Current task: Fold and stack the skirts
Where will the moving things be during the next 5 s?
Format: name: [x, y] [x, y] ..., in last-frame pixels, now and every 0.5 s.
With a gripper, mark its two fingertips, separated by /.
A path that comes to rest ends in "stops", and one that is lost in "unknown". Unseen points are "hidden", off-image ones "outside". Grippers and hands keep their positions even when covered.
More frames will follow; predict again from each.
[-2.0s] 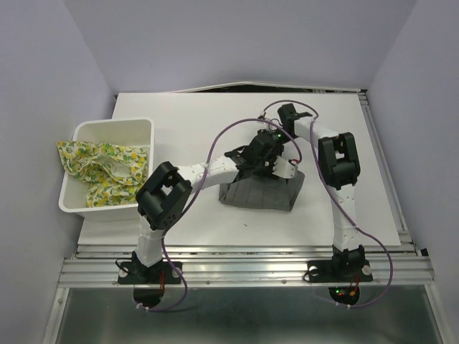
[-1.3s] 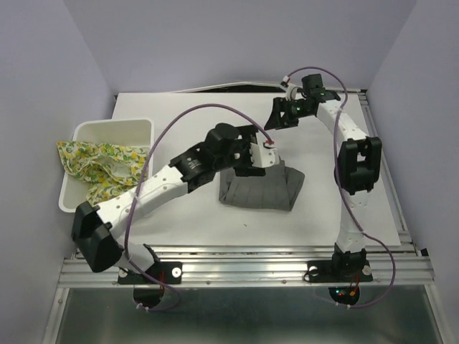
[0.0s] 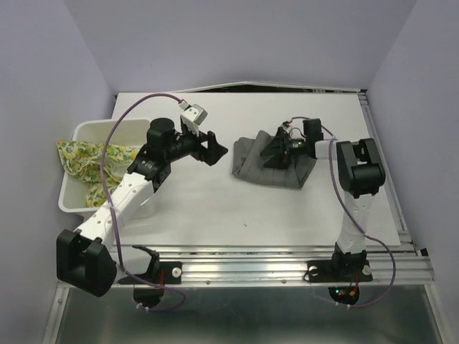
grey skirt: [273, 162] [280, 150] [278, 150] [308, 139] [318, 124] [321, 109] stops
robot's left gripper: [211, 137]/[227, 149] [204, 131]/[223, 144] [193, 126]/[215, 133] [192, 129]/[214, 136] [197, 135]/[217, 144] [196, 135]/[216, 146] [190, 113]/[212, 124] [99, 111]/[129, 118] [63, 143]/[85, 163] [74, 157]/[87, 179] [91, 148]/[101, 166]
robot's right gripper: [259, 155]/[263, 165] [271, 129]/[290, 133] [262, 158]/[284, 160] [294, 155]/[315, 152] [313, 141]/[332, 134] [312, 125]/[331, 120] [315, 102]/[336, 97] [308, 119]/[328, 112] [301, 155]/[317, 150] stops

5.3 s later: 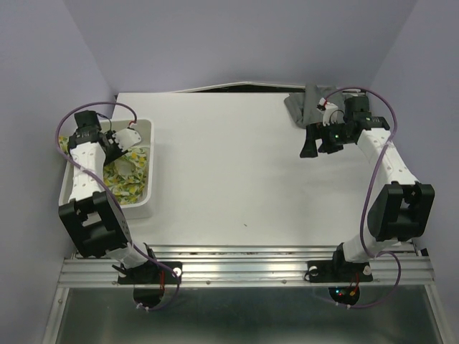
lemon-print skirt: [109, 170] [97, 108] [170, 106] [234, 129] [257, 148] [262, 150] stops
robot's left gripper: [102, 154]/[106, 161] [63, 79]/[63, 79] [126, 8]/[126, 8] [241, 86]/[241, 86] [272, 115]/[272, 115] [275, 124]/[275, 124] [273, 121]/[273, 121] [273, 119]/[273, 119] [269, 120]/[270, 120] [231, 143]/[248, 155] [242, 172]/[259, 183]
robot's right gripper: [301, 155]/[318, 151] [301, 151]/[319, 146] [303, 139]/[321, 134] [312, 152]/[328, 140] [299, 160]/[312, 152] [283, 156]/[300, 146] [270, 151]/[286, 147] [264, 142]/[274, 143] [276, 138]/[276, 138] [271, 142]/[271, 142] [269, 135]/[269, 135]

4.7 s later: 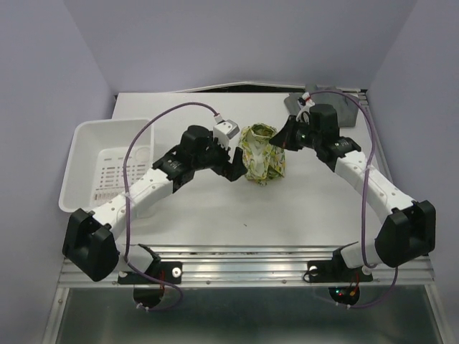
lemon-print skirt: [263, 153] [263, 153] [263, 153] [263, 153] [263, 153] [261, 146] [263, 111] [267, 124] [255, 163] [247, 180] [247, 180]
robot's left gripper: [231, 157]/[247, 169] [253, 170]/[269, 178] [260, 164]/[271, 168] [261, 164]/[262, 164] [246, 159]/[246, 159] [230, 146]/[230, 146] [215, 58]/[215, 58] [211, 111]/[211, 111] [208, 164]/[218, 189] [205, 152]/[218, 160] [209, 159]/[220, 165]
robot's right gripper: [270, 140]/[270, 140] [267, 136]/[267, 136] [267, 135]/[267, 135] [268, 135]/[268, 135] [272, 146]/[272, 146] [291, 140]/[291, 140] [329, 68]/[329, 68] [325, 113]/[325, 113] [322, 182]/[336, 159] [293, 166]/[304, 158] [293, 170]/[304, 163]

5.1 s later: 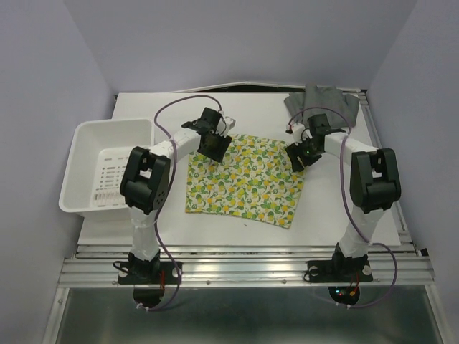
lemon-print skirt: [247, 180] [246, 190] [250, 195] [250, 195] [253, 181] [247, 177] stops
robot's left gripper: [212, 156]/[222, 161] [225, 143]/[235, 148] [219, 153]/[230, 162] [215, 173]/[223, 179] [233, 144]/[242, 151] [218, 139]/[228, 153] [219, 202]/[223, 216] [214, 206]/[215, 220] [217, 219]/[215, 232] [220, 222]/[218, 231] [218, 225]/[215, 236]
robot's right gripper: [294, 171]/[305, 163] [300, 195]/[308, 185] [298, 173]/[307, 165] [305, 178]/[308, 175] [306, 194]/[309, 191] [310, 194]/[313, 184] [311, 226]/[310, 216] [305, 218]/[304, 211] [302, 213]/[302, 213] stops

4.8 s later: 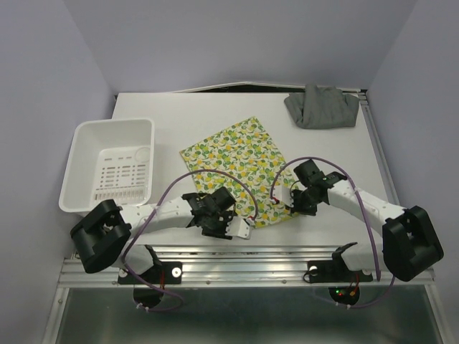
lemon-print skirt: [245, 177] [244, 177] [244, 177] [246, 180] [250, 183] [245, 181] [239, 179] [236, 178] [236, 178] [239, 175] [256, 169]
robot's left gripper: [219, 223]/[216, 234] [218, 225]/[215, 236] [216, 230]/[215, 234] [221, 223]/[221, 223] [217, 207]/[217, 207] [197, 187]/[197, 187] [192, 179]/[192, 179] [189, 157]/[201, 166] [199, 156]/[204, 159] [202, 175]/[203, 177] [246, 187]/[248, 192]
robot's right gripper: [299, 213]/[299, 213] [299, 213]/[299, 213] [300, 214]/[300, 214] [305, 210]/[305, 210] [304, 176]/[304, 176] [280, 155]/[280, 155] [266, 142]/[266, 142] [263, 145]/[275, 129] [266, 173]/[273, 166] [280, 170]/[286, 166] [276, 128]/[285, 122]

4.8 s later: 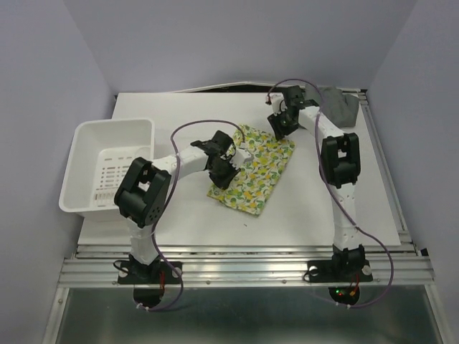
lemon-print skirt: [253, 169] [259, 168] [265, 168] [261, 159] stops
robot's left gripper: [227, 188]/[228, 189] [237, 154]/[241, 159] [244, 177]/[246, 178] [253, 199]/[253, 199] [238, 168]/[239, 167] stops
robot's right gripper: [278, 138]/[285, 133] [285, 131]/[297, 124] [283, 167]/[293, 164] [277, 148]/[284, 145] [266, 140]/[274, 137] [250, 162]/[258, 159] [248, 163]/[256, 161] [243, 166]/[250, 163] [240, 163]/[246, 161] [240, 158]/[240, 158] [237, 158]/[237, 158]

